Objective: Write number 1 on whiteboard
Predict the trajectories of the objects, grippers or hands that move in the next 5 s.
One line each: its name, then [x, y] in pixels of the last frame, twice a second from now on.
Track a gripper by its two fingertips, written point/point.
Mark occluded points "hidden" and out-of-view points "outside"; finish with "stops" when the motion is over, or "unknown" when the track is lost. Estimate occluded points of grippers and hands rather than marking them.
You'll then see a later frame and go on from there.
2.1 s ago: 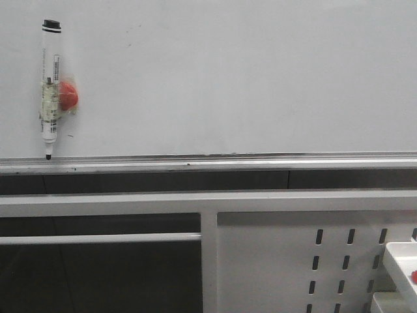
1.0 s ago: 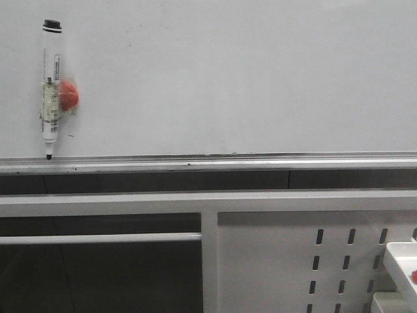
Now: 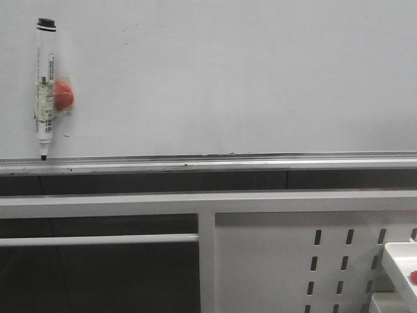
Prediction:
white marker with taped red magnet: [48, 90] [53, 89] [54, 89] [54, 89] [54, 89] [54, 89] [54, 89] [55, 90] [60, 91] [91, 39] [107, 9]
left gripper: outside outside outside outside [47, 102]/[20, 101] [66, 121]/[36, 118] [70, 109]/[38, 108] [91, 118]/[49, 115] [83, 122]/[59, 117] [108, 86]/[81, 77] [120, 66]/[92, 53]

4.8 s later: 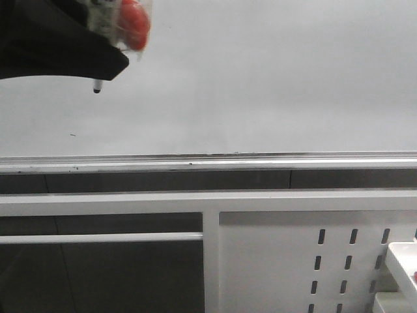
white marker with taped red magnet: [109, 8] [104, 12] [97, 23] [96, 39] [172, 8] [232, 1] hidden hidden [251, 5] [251, 31] [239, 101]
left gripper: [123, 65]/[94, 52] [117, 67]/[87, 55] [110, 79]/[81, 65] [106, 95]/[75, 78] outside outside outside outside outside outside outside
right gripper: outside outside outside outside outside outside outside outside outside [281, 33]/[263, 7] [243, 128]/[238, 84]

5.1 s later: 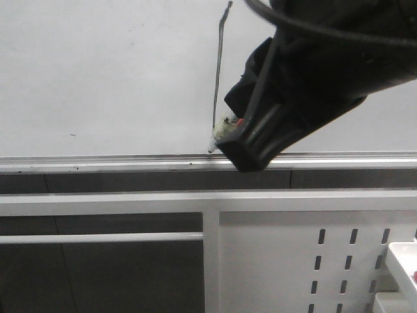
white marker with taped red magnet: [236, 117] hidden hidden hidden hidden hidden hidden hidden [7, 3] [12, 0] [106, 2]

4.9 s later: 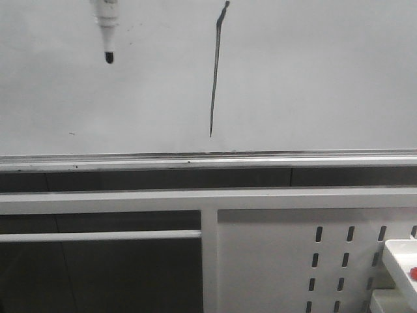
white marker with taped red magnet: [104, 0] [111, 8] [89, 23] [123, 35] [121, 41] [119, 32] [118, 23] stops
left gripper: outside [116, 7]/[112, 21] [106, 4]/[93, 35] [146, 14]/[129, 53] [138, 19]/[122, 58] [136, 17]/[110, 43] [133, 15]/[98, 28] [141, 16]/[92, 30] [145, 30]/[79, 48] outside outside

